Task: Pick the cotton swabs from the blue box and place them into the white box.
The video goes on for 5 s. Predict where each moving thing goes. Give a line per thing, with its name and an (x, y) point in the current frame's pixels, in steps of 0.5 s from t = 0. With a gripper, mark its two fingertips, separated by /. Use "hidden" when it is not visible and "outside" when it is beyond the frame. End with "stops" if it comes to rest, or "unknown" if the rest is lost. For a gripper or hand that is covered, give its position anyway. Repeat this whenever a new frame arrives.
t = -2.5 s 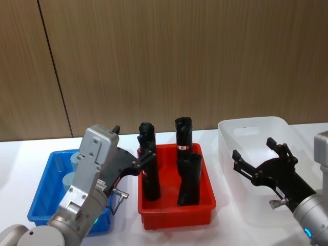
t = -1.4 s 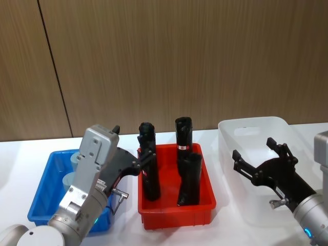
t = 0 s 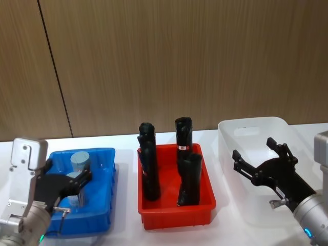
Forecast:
cotton swab jar with blue lid: (75, 190) (75, 190) (75, 190) (75, 190) (75, 190) (75, 189) (75, 189) (76, 187) (81, 174) (95, 158) (114, 152)
robot's left gripper: (51, 165)/(86, 170) (47, 177)/(79, 180) (51, 181)/(82, 183) (56, 181)/(86, 182) (62, 182)/(91, 183) (62, 183)/(91, 186) (62, 184)/(87, 186) (66, 181)/(85, 183) (71, 167)/(91, 170) (84, 150)/(104, 156) (104, 143)/(122, 151)

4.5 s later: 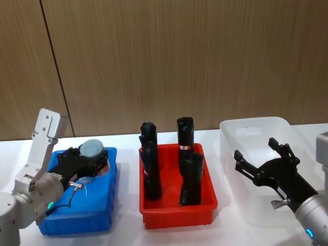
cotton swab jar with blue lid: (95, 158) (114, 152) (135, 158) (147, 163) (155, 167) (161, 170) stops
robot's left gripper: (84, 150)/(104, 156) (104, 143)/(122, 151) (126, 144)/(141, 156) (145, 152)/(158, 166) (152, 154)/(163, 170) (154, 155)/(165, 171) stops
robot's right gripper: (236, 151)/(269, 139) (236, 151)/(269, 139) (236, 151)/(269, 139) (236, 151)/(269, 139) (236, 151)/(269, 139) (228, 156)/(260, 142) (211, 169)/(238, 149) (195, 182)/(216, 157) (181, 190)/(197, 162) (169, 192)/(184, 164) (161, 193)/(175, 165)

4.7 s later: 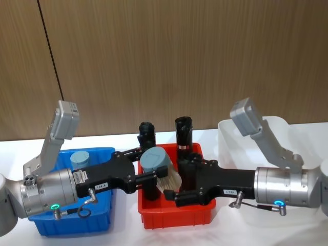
cotton swab jar with blue lid: (160, 170) (161, 170) (162, 170) (159, 170) (158, 170) (166, 167) (189, 155) (221, 139) (245, 132) (251, 149) (245, 169)
robot's right gripper: (165, 192)/(180, 164) (159, 194)/(173, 166) (156, 194)/(170, 166) (155, 188)/(165, 170) (154, 188)/(163, 169) (159, 185)/(169, 167) (183, 171)/(193, 156) (216, 150)/(228, 137) (240, 141)/(254, 131) (249, 146)/(263, 136) (248, 151)/(269, 136)

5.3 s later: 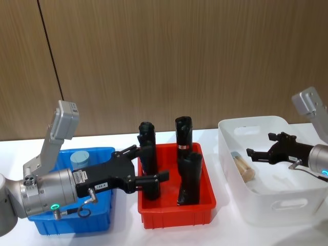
robot's left gripper: (151, 152)/(167, 176) (151, 151)/(169, 174) (147, 148)/(169, 170) (141, 144)/(167, 164) (134, 139)/(163, 157) (124, 133)/(156, 149) (118, 131)/(152, 146) stops
robot's right gripper: (248, 150)/(269, 135) (244, 152)/(265, 136) (236, 154)/(260, 138) (231, 154)/(259, 139) (233, 153)/(264, 139) (236, 151)/(269, 139) (236, 151)/(269, 139) (229, 155)/(260, 142) (220, 163)/(247, 149) (207, 168)/(232, 154) (200, 166)/(223, 153)

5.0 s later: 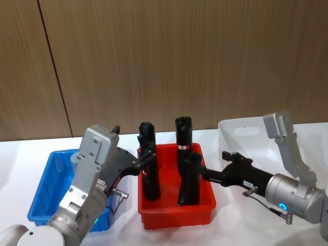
roll of black trash bags: (190, 179) (190, 179) (190, 179) (190, 179) (190, 179) (190, 178) (191, 172) (199, 150) (220, 119) (243, 108) (256, 116)
robot's right gripper: (200, 166)/(223, 153) (195, 167)/(218, 154) (188, 169)/(210, 156) (181, 169)/(203, 156) (176, 168)/(197, 155) (179, 163)/(191, 156) (182, 152)/(191, 146) (192, 126)/(201, 121) (214, 96)/(224, 91) (240, 84)/(250, 79) (253, 92)/(263, 88)

